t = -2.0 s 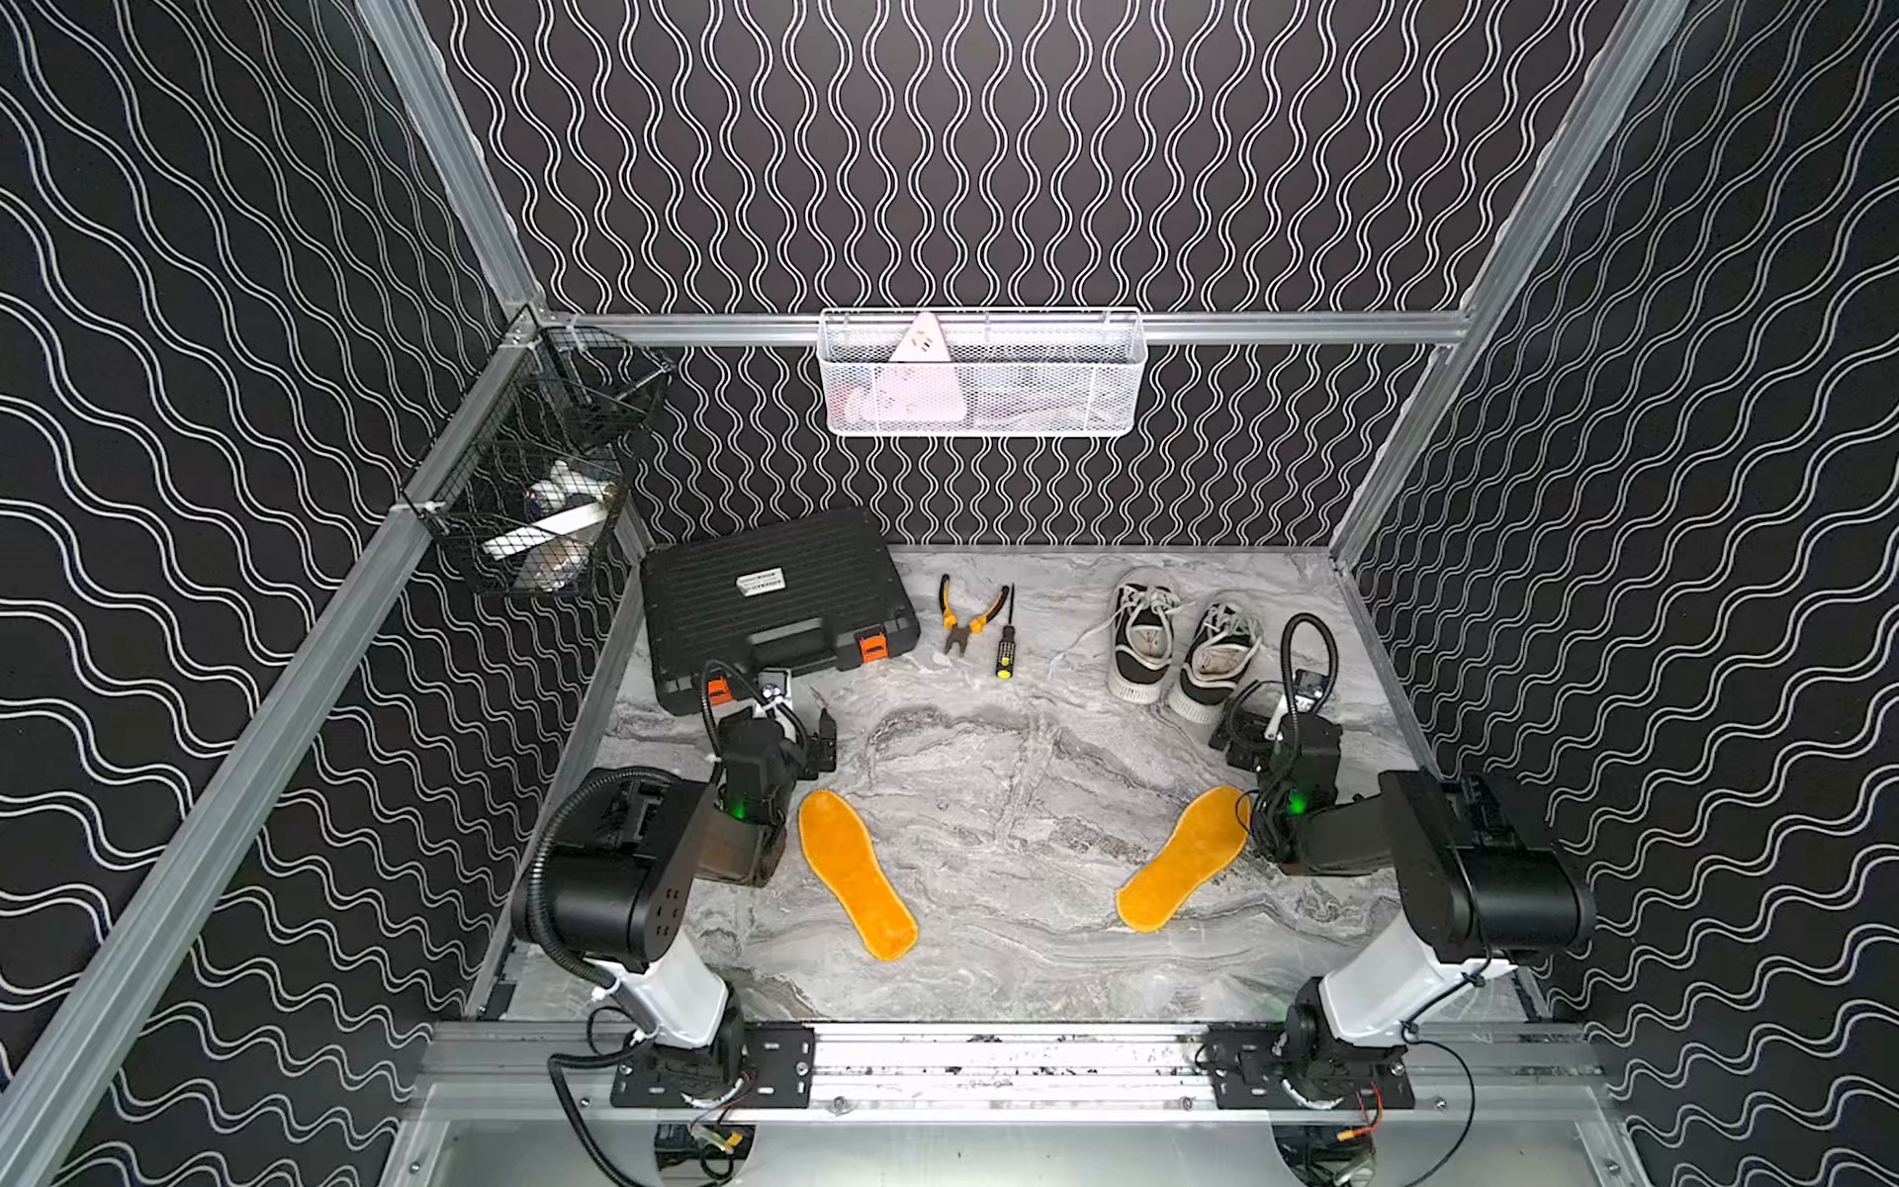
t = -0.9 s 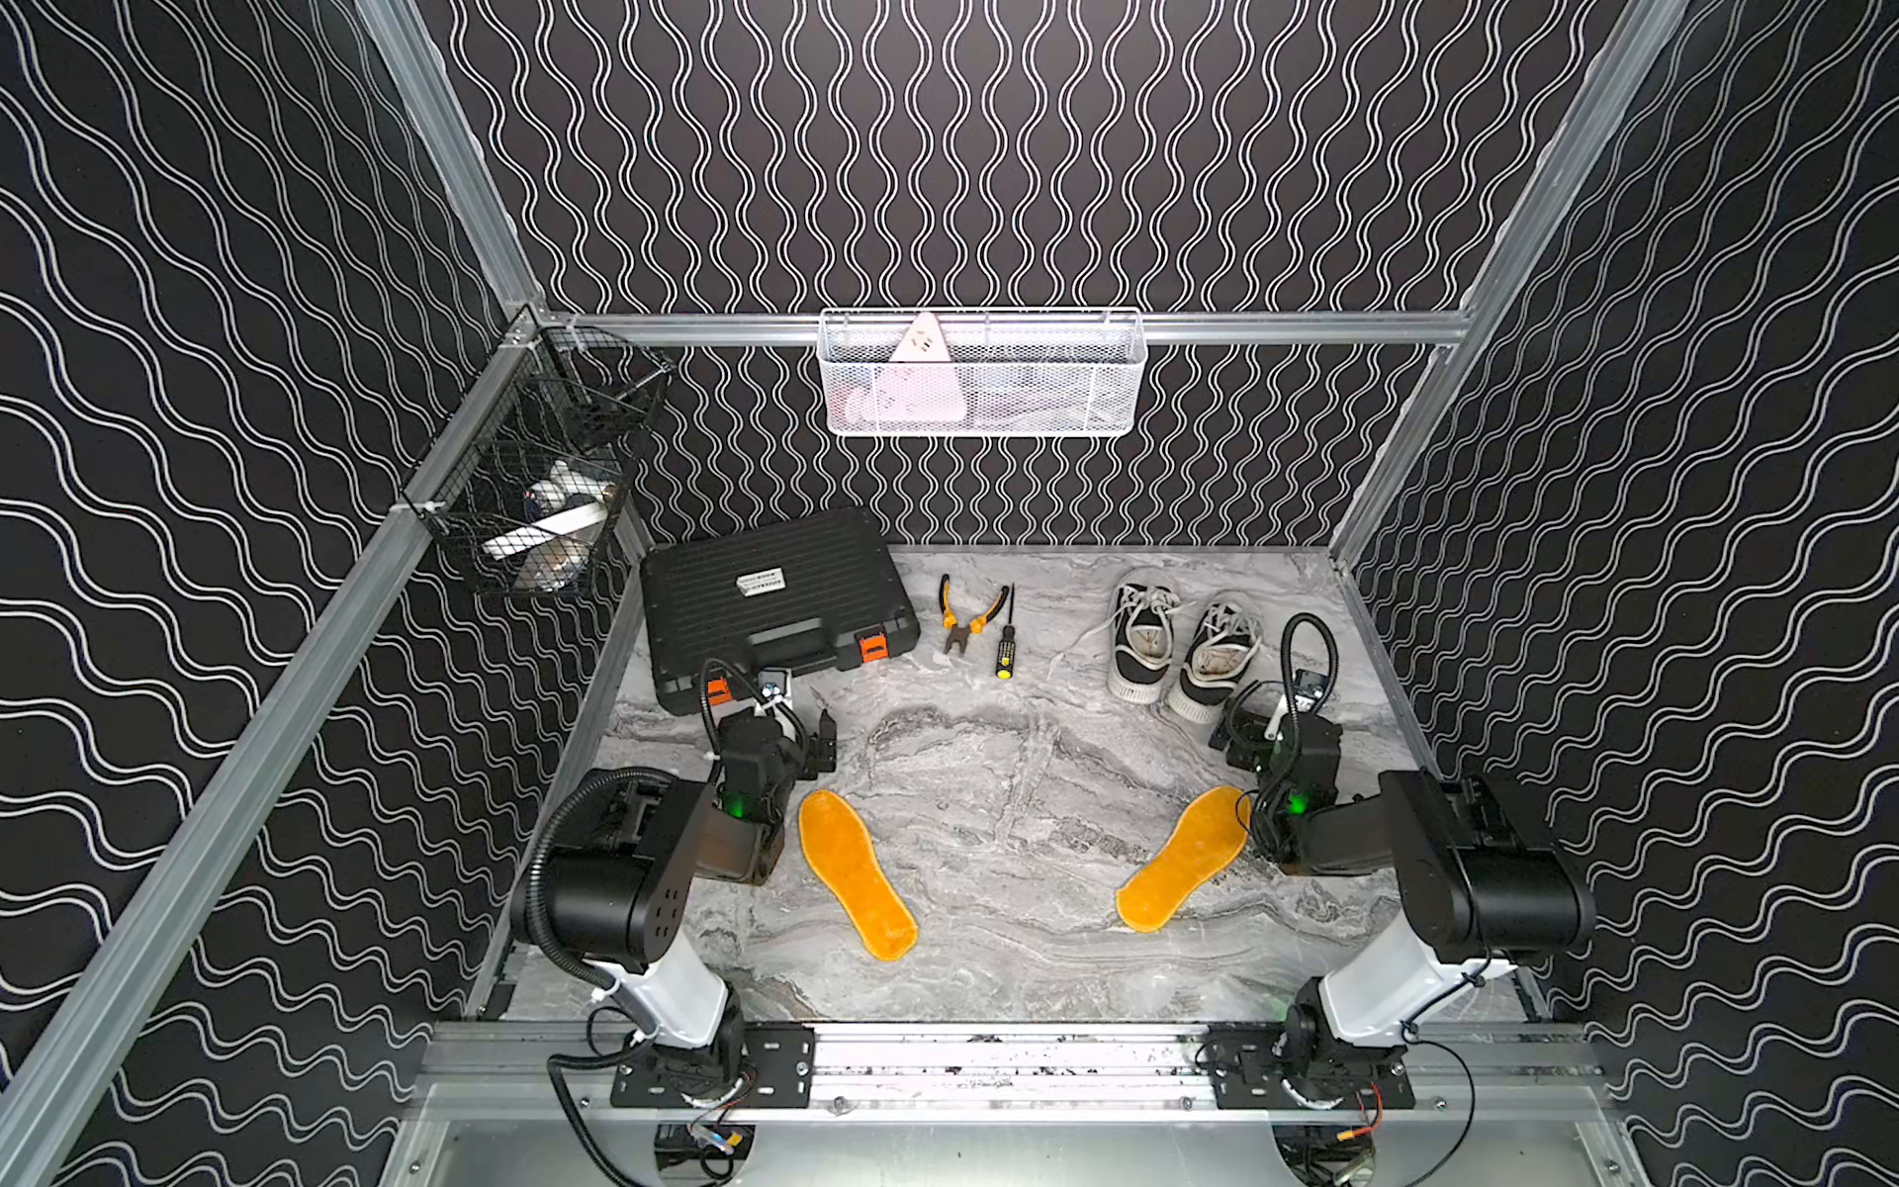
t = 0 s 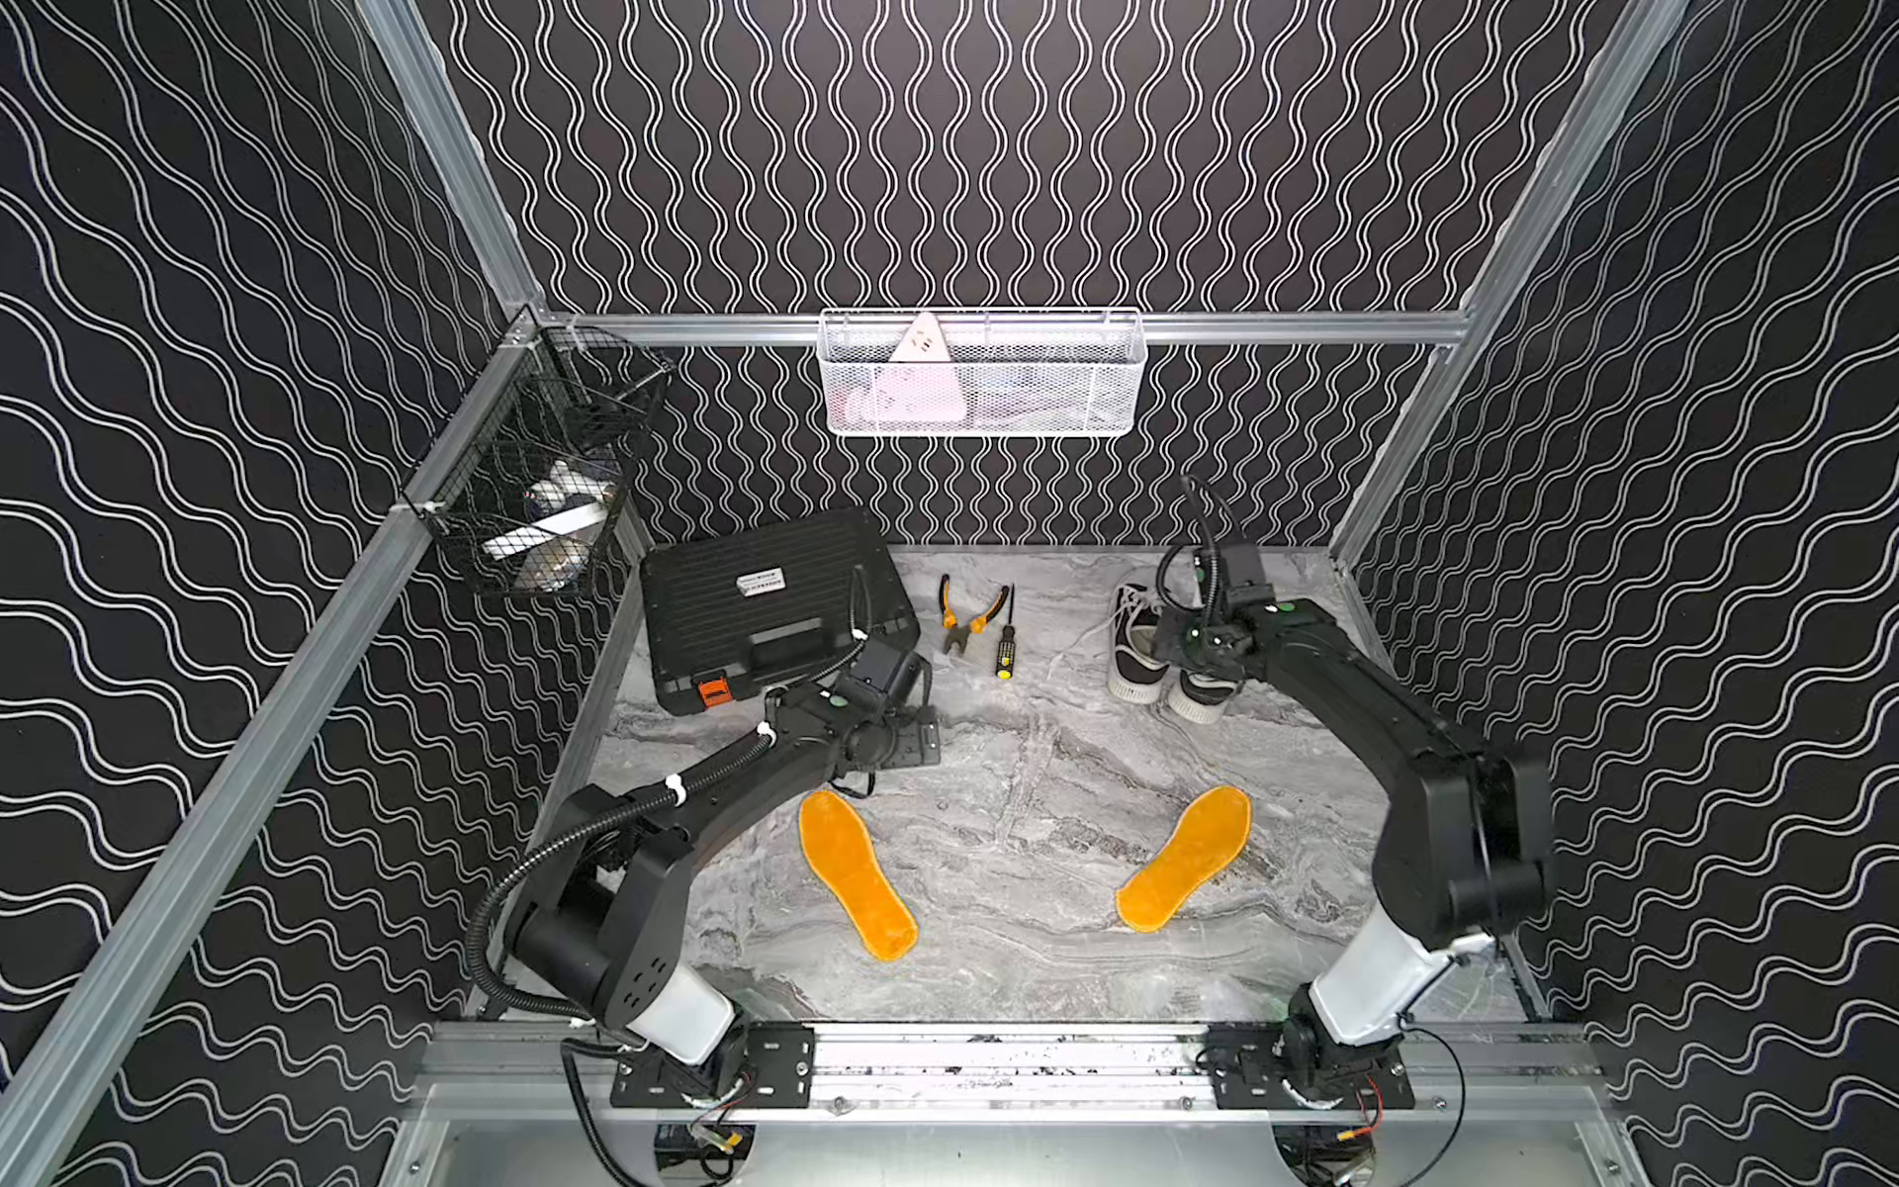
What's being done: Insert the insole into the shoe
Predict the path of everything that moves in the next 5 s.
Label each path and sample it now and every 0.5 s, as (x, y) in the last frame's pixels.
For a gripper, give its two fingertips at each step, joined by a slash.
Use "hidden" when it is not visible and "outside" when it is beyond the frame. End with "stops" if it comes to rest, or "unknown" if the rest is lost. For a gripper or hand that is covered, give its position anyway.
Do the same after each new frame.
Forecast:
black and grey sneaker: (1142, 638) (1142, 638) (1134, 647) (1059, 741) (1059, 775) (1063, 775) (1075, 775) (1082, 772) (1056, 775) (1002, 789) (997, 789)
robot's left gripper: (855, 745)/(924, 738) (853, 766)/(926, 760) (845, 760)/(920, 757) (850, 750)/(926, 748) (916, 761)/(991, 772) (983, 777)/(1054, 794) (994, 762)/(1053, 767) (1009, 767)/(1064, 770) (995, 771)/(1028, 772) (957, 767)/(997, 773) (960, 745)/(997, 761)
robot's right gripper: (1159, 640)/(1194, 651) (1121, 638)/(1155, 643) (1110, 659)/(1116, 660) (1044, 759)/(1052, 758) (1047, 764)/(1080, 763) (1093, 792)/(1111, 794) (1099, 780)/(1103, 782) (1104, 768)/(1117, 773) (1084, 777)/(1087, 778) (1018, 783)/(1033, 788) (1073, 763)/(1091, 771)

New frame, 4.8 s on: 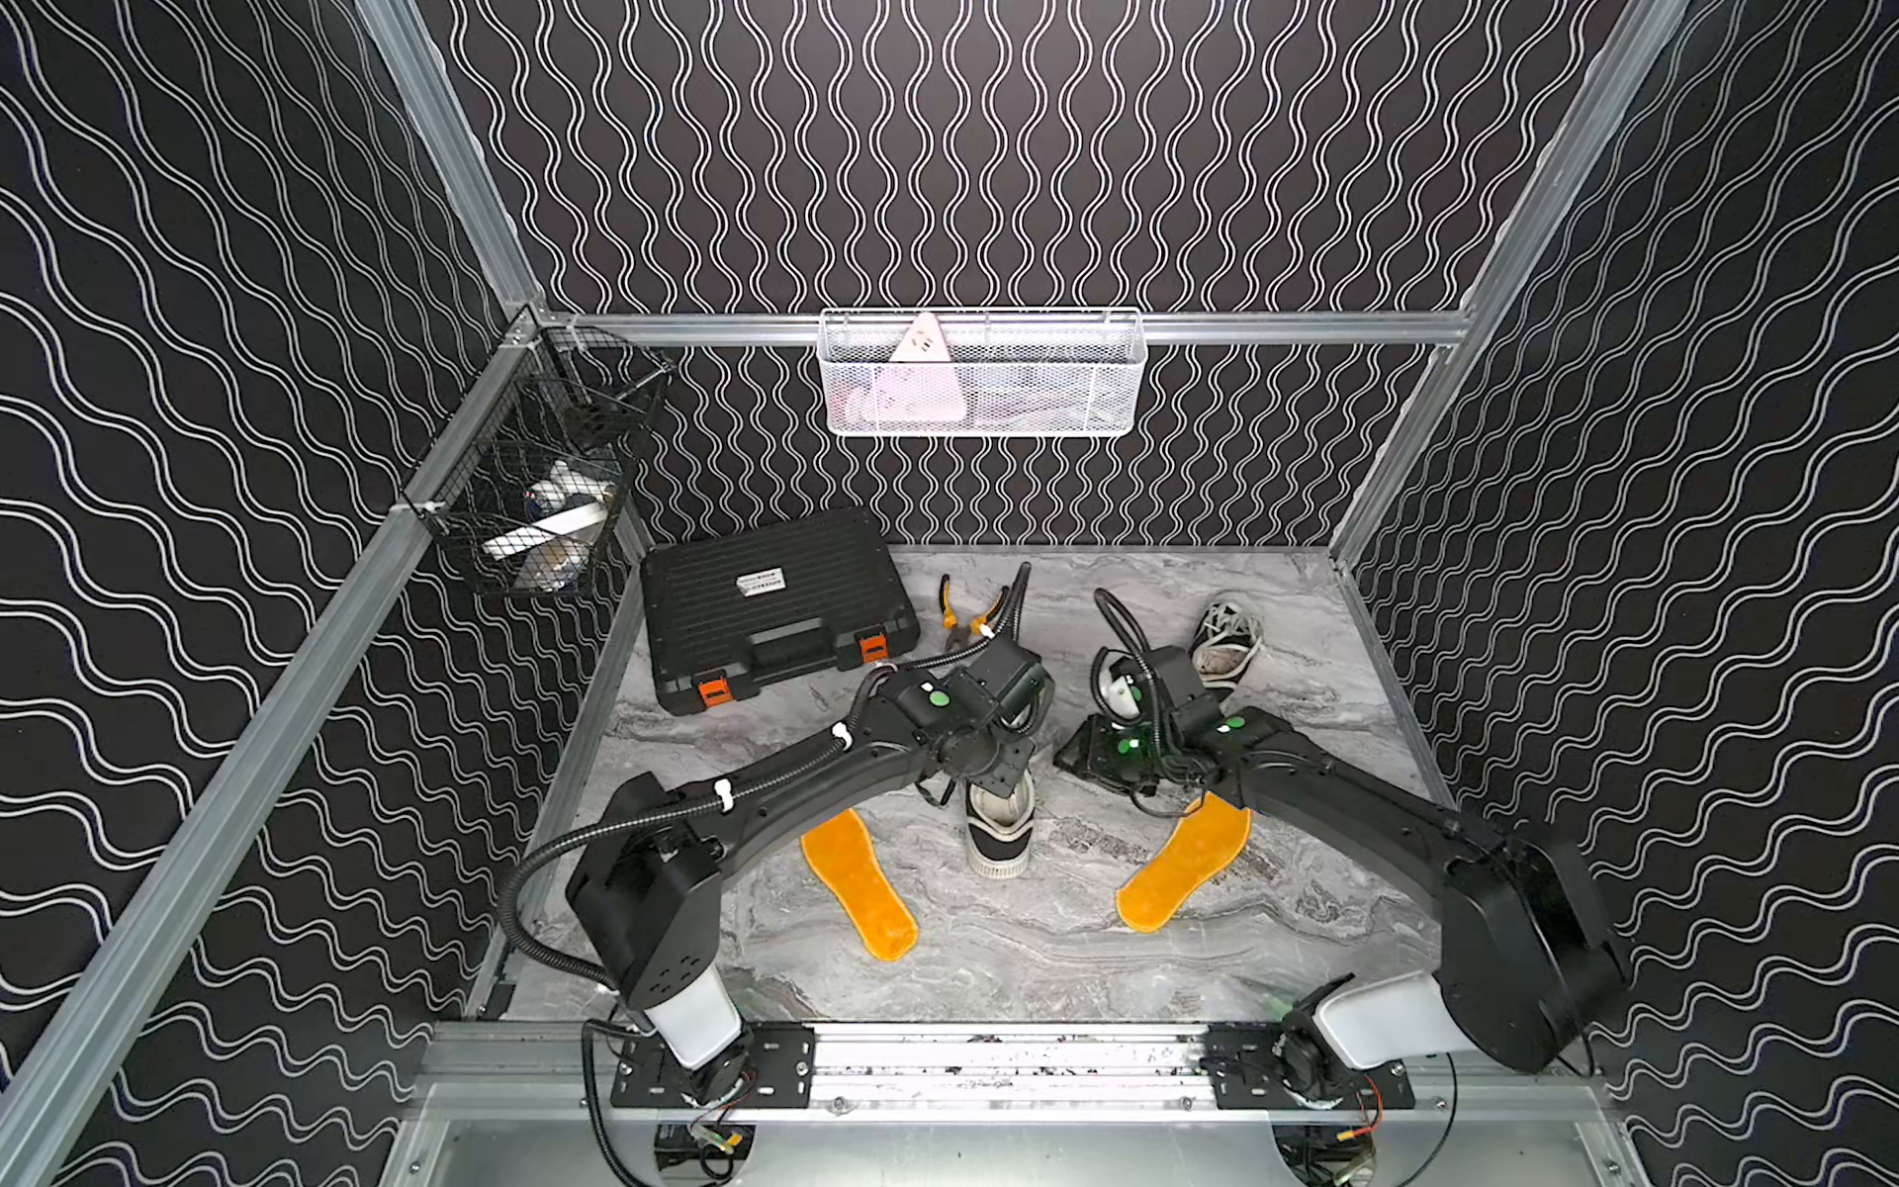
orange insole: (858, 872) (858, 872) (858, 872) (854, 871) (890, 833) (991, 815) (1055, 839) (1092, 842) (1119, 844) stops
robot's left gripper: (983, 752)/(1011, 766) (859, 758)/(910, 754) (750, 782)/(799, 747) (745, 814)/(790, 773) (756, 806)/(798, 766) (860, 739)/(902, 723) (974, 773)/(1002, 774) (961, 761)/(997, 764) (941, 759)/(989, 764) (945, 771)/(992, 775) (933, 778)/(966, 779)
robot's right gripper: (1053, 760)/(1071, 767) (1015, 779)/(1036, 781) (875, 866)/(905, 859) (842, 838)/(860, 836) (871, 827)/(871, 827) (998, 763)/(999, 763) (1060, 803)/(1061, 803) (1093, 783)/(1094, 783) (1104, 781)/(1144, 795) (1008, 778)/(1046, 783) (1038, 777)/(1044, 778)

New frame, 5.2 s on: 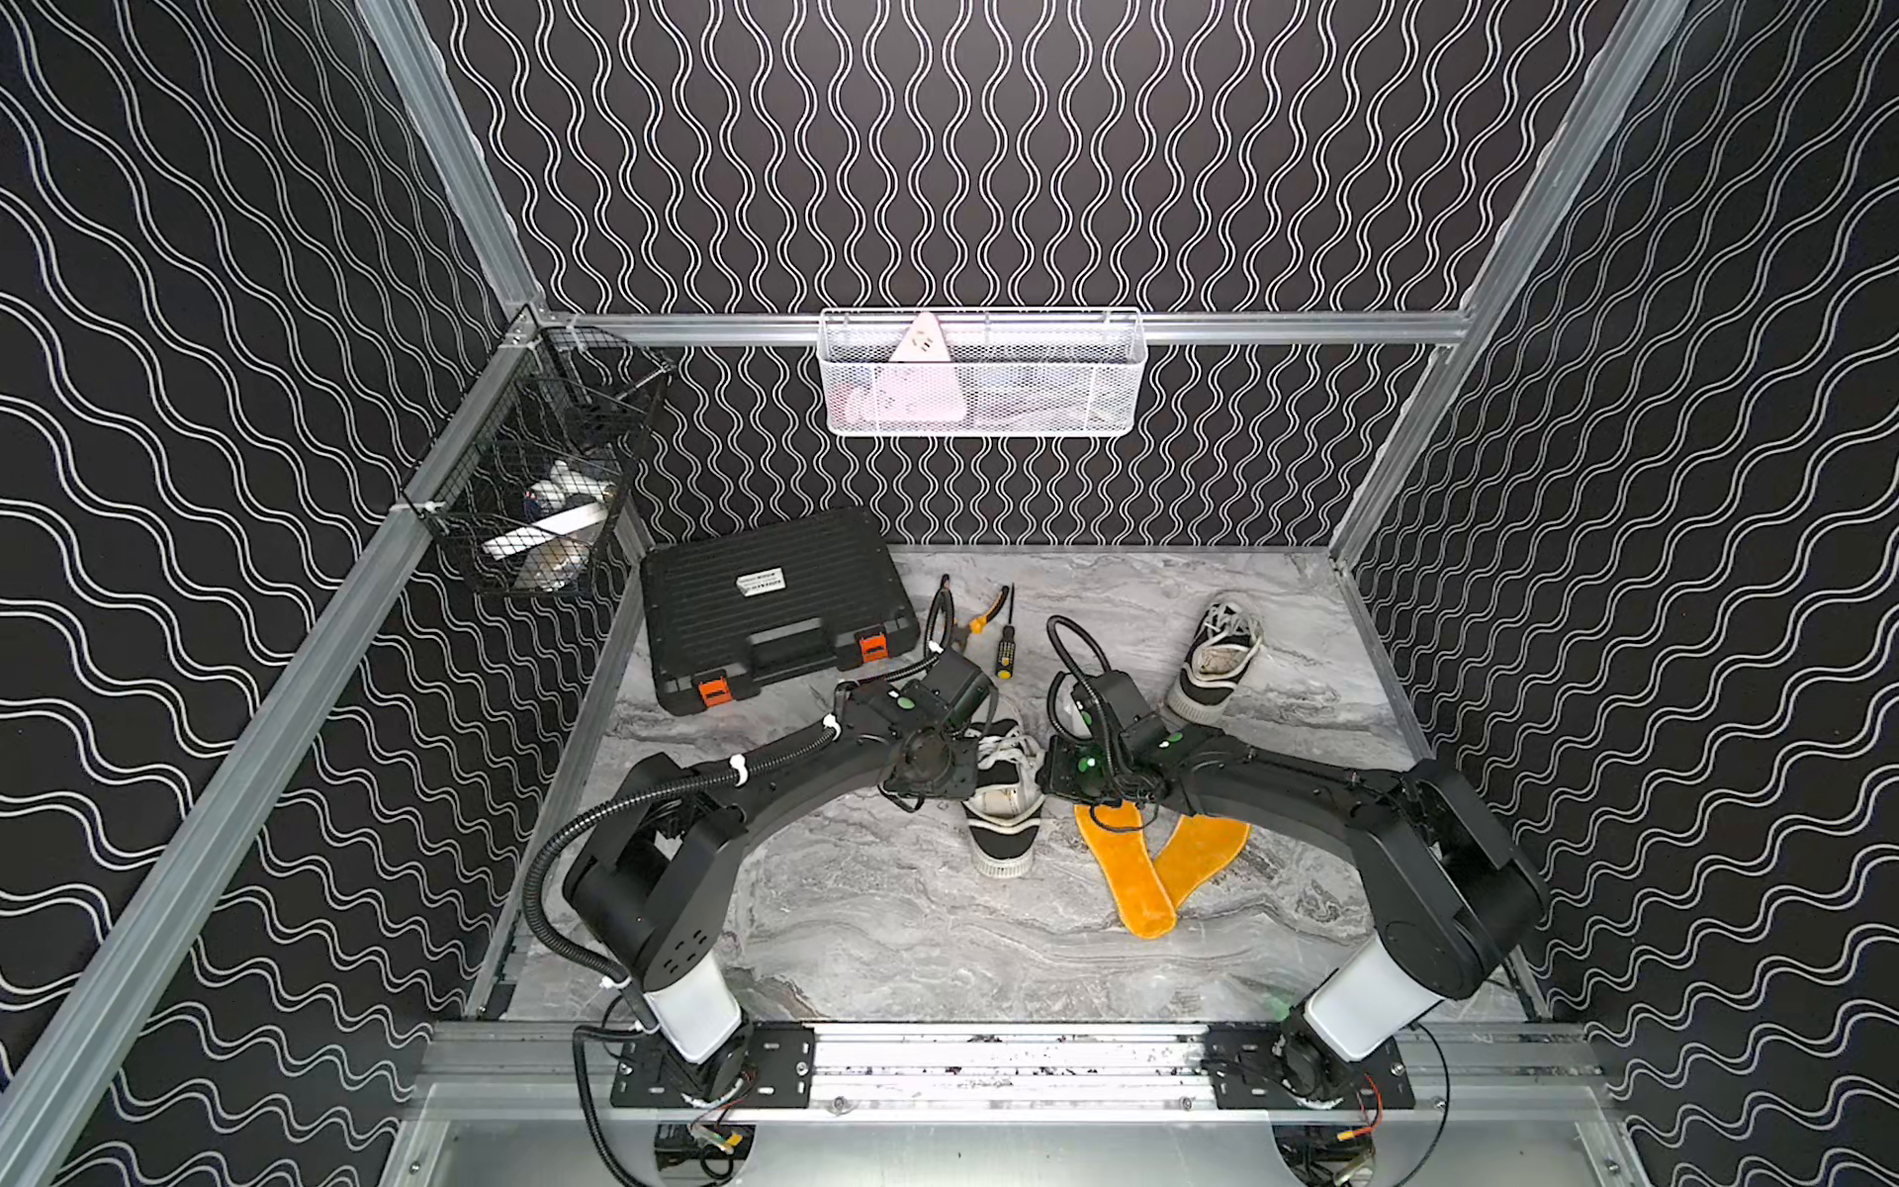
robot's left gripper: (932, 782)/(960, 783) (959, 752)/(989, 758) (987, 763)/(1014, 779) (977, 770)/(1001, 788) (1002, 758)/(1004, 759) (986, 756)/(987, 757) (941, 782)/(943, 782) (954, 771)/(956, 771) (922, 770)/(924, 770) (941, 749)/(943, 749) (936, 753)/(938, 753)
robot's right gripper: (1039, 777)/(1043, 779) (1019, 749)/(1040, 756) (1089, 733)/(1111, 745) (1090, 739)/(1112, 752) (1070, 760)/(1096, 774) (1031, 803)/(1046, 807) (1024, 742)/(1057, 748) (1017, 758)/(1044, 760) (1052, 796)/(1061, 798) (1013, 748)/(1049, 751) (1007, 764)/(1020, 761)

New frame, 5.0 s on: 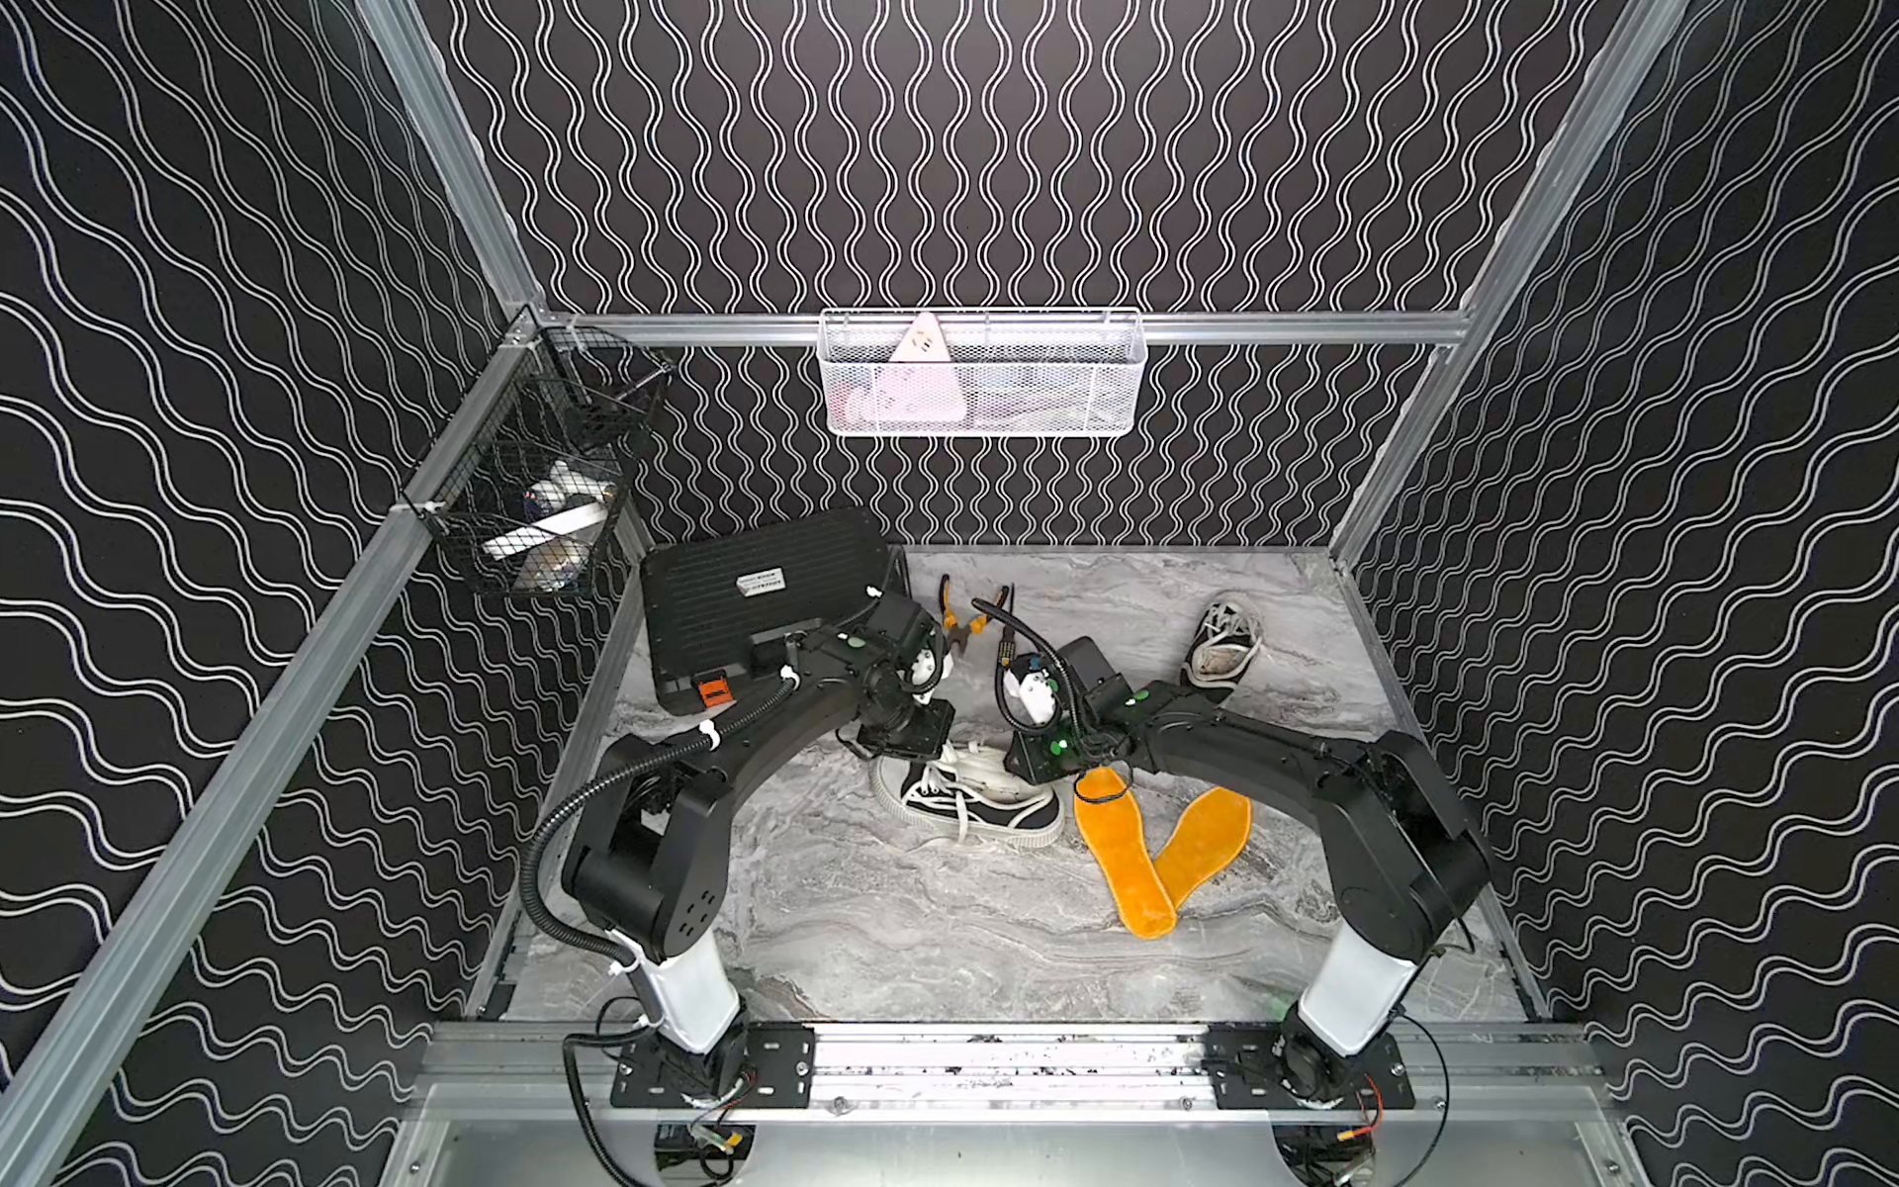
orange insole: (1122, 849) (1122, 849) (1122, 849) (1122, 849) (1118, 845) (1104, 831) (1057, 809) (1033, 823) (1034, 818) (1037, 809) (1034, 801)
robot's left gripper: (936, 753)/(938, 753) (932, 734)/(940, 736) (930, 714)/(968, 723) (922, 717)/(965, 723) (930, 760)/(971, 774) (926, 754)/(969, 770) (970, 739)/(1008, 760) (978, 758)/(996, 768) (981, 759)/(992, 766) (992, 773)/(992, 773) (1007, 779)/(1008, 780)
robot's right gripper: (1007, 764)/(1020, 761) (1011, 804)/(1023, 805) (1057, 752)/(1092, 764) (1125, 826)/(1157, 837) (1112, 812)/(1146, 824) (1115, 811)/(1116, 812) (1067, 767)/(1068, 767) (1029, 802)/(1030, 801) (1035, 789)/(1036, 789) (1034, 784)/(1042, 781) (1017, 777)/(1040, 761)

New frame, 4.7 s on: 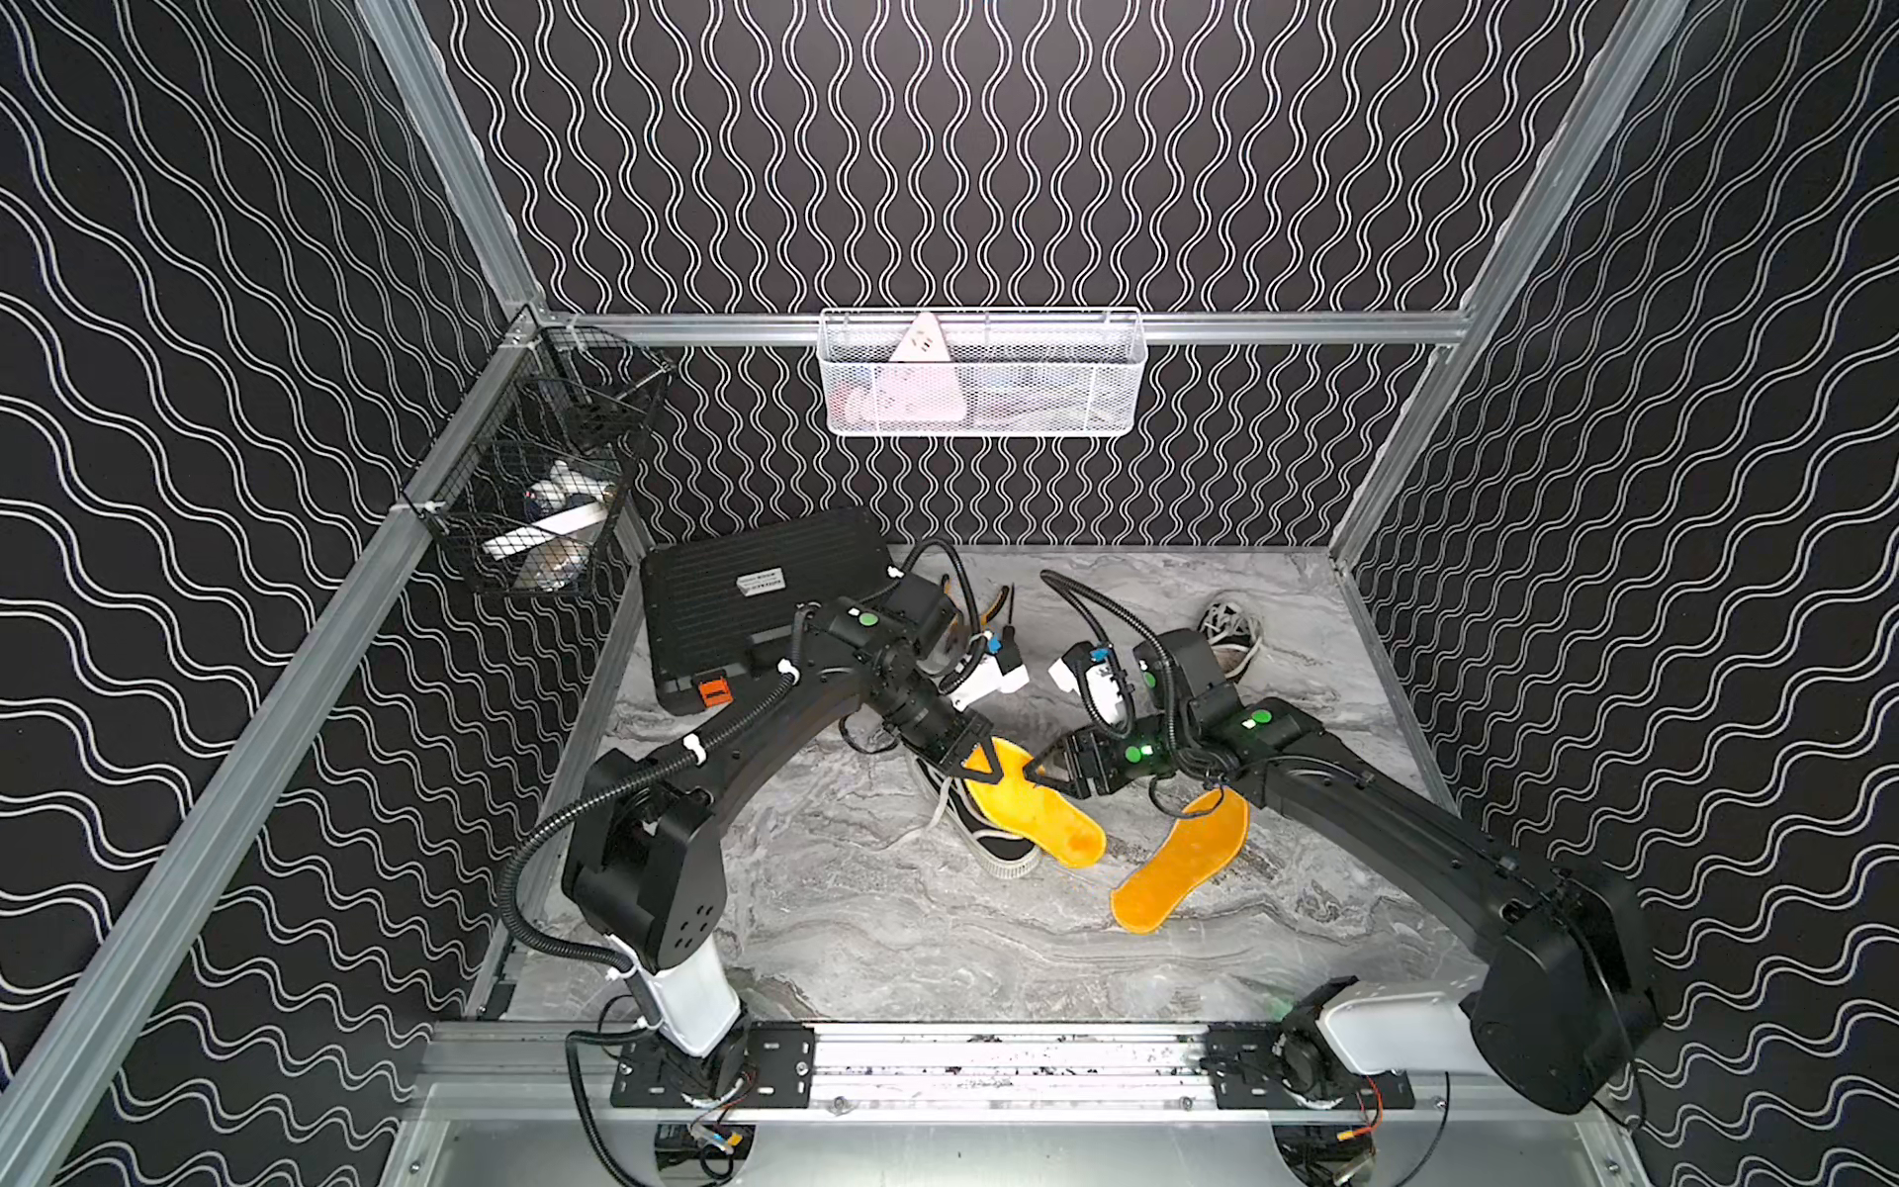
robot's right gripper: (1025, 774)/(1052, 760) (1015, 803)/(1036, 780) (1007, 819)/(1048, 776) (998, 812)/(1037, 766) (994, 804)/(1044, 748) (996, 786)/(1053, 731) (1031, 753)/(1065, 732) (1022, 775)/(1027, 770) (1025, 808)/(1038, 794) (998, 839)/(1030, 794) (990, 836)/(1028, 783)

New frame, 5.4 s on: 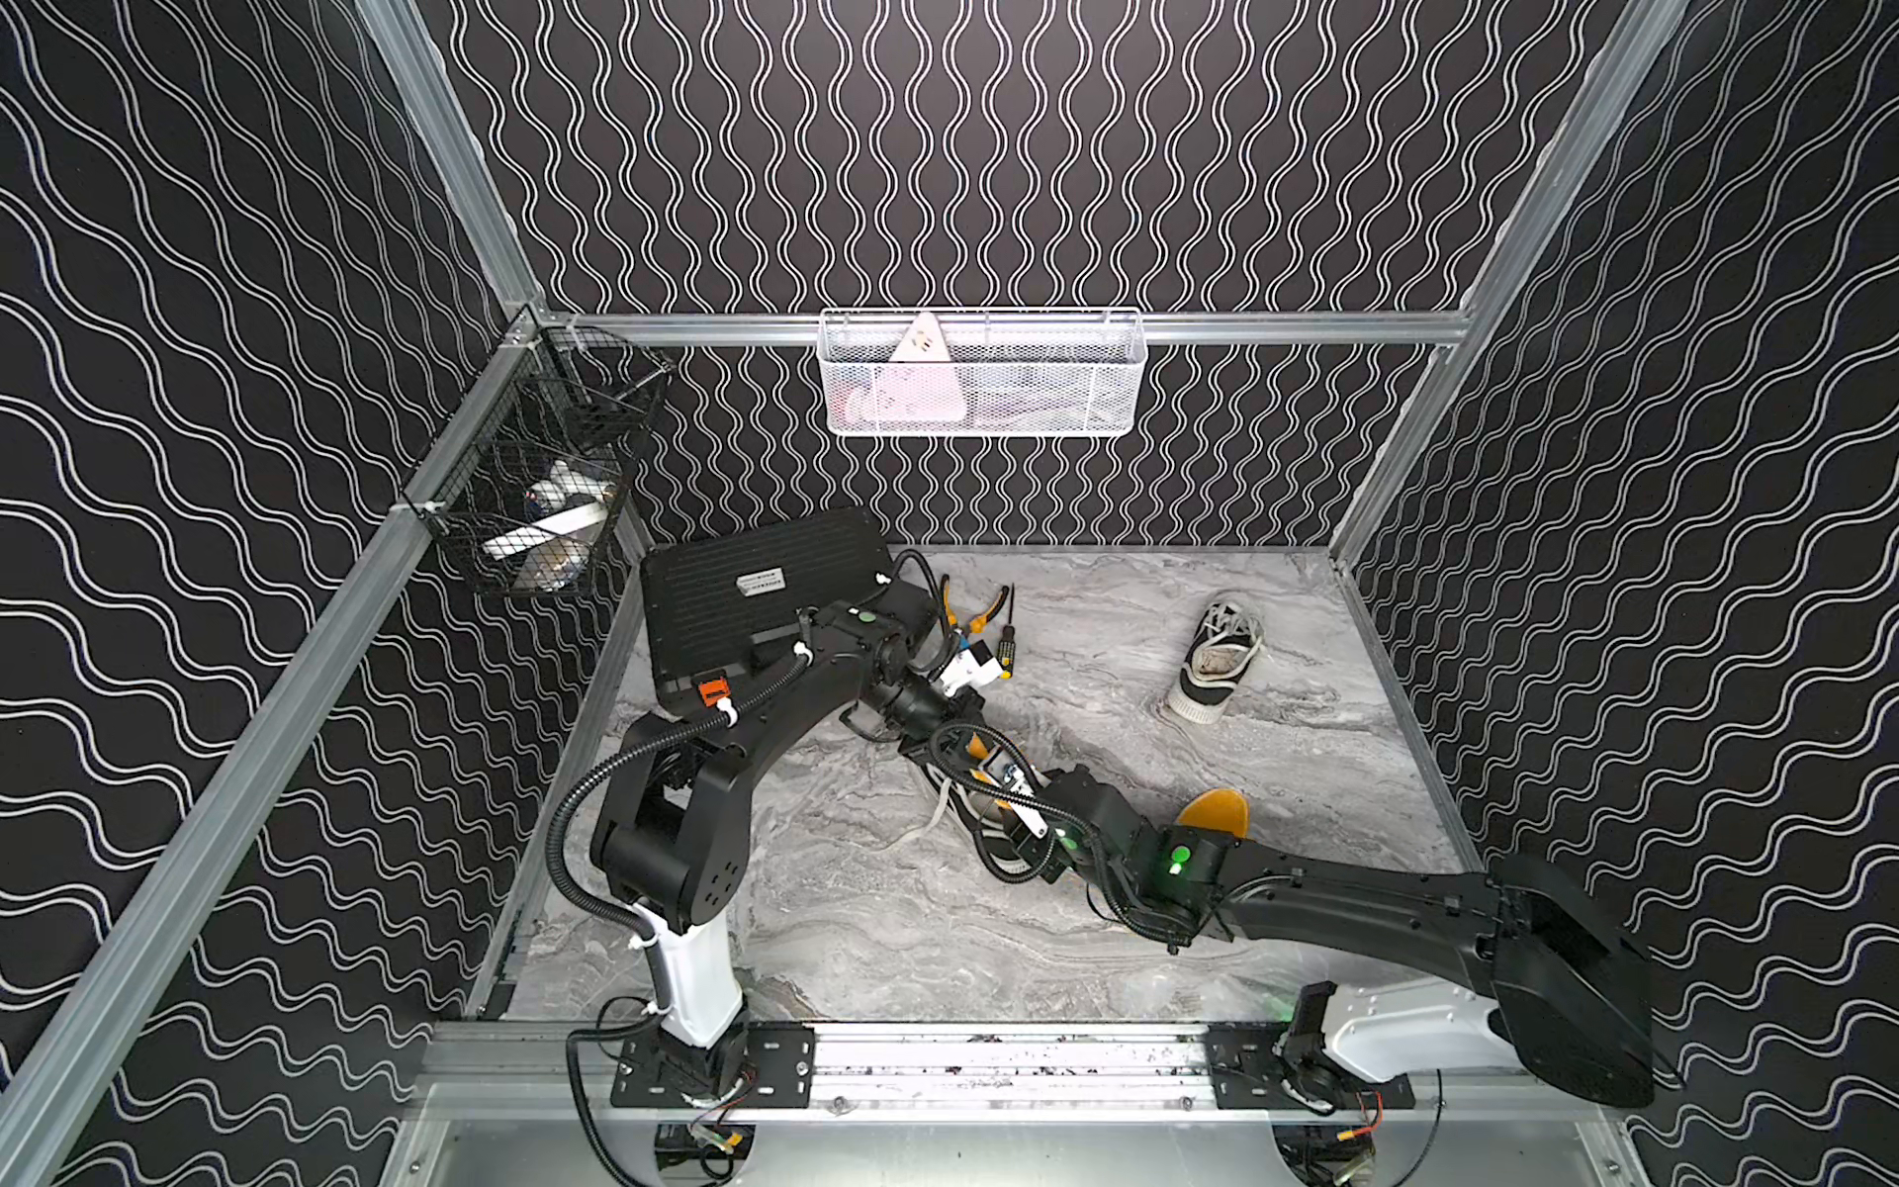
orange insole: (1044, 816) (1055, 808) (1085, 798) (1125, 788) (1134, 789) (1110, 827) (1065, 845) (1058, 830) (1053, 818) stops
robot's left gripper: (999, 769)/(1001, 768) (991, 762)/(1005, 759) (941, 747)/(972, 751) (969, 774)/(992, 787) (968, 784)/(986, 798) (973, 763)/(974, 764) (991, 770)/(993, 771) (991, 762)/(992, 762) (989, 765)/(990, 766) (980, 760)/(981, 760) (976, 756)/(977, 757)
robot's right gripper: (1004, 808)/(1028, 781) (1009, 809)/(1025, 792) (1053, 788)/(1074, 778) (1093, 769)/(1117, 769) (1096, 768)/(1122, 770) (1069, 815)/(1091, 816) (1015, 837)/(1037, 840) (1017, 835)/(1042, 836) (997, 804)/(1034, 802) (1023, 792)/(1075, 791) (1051, 820)/(1082, 829)

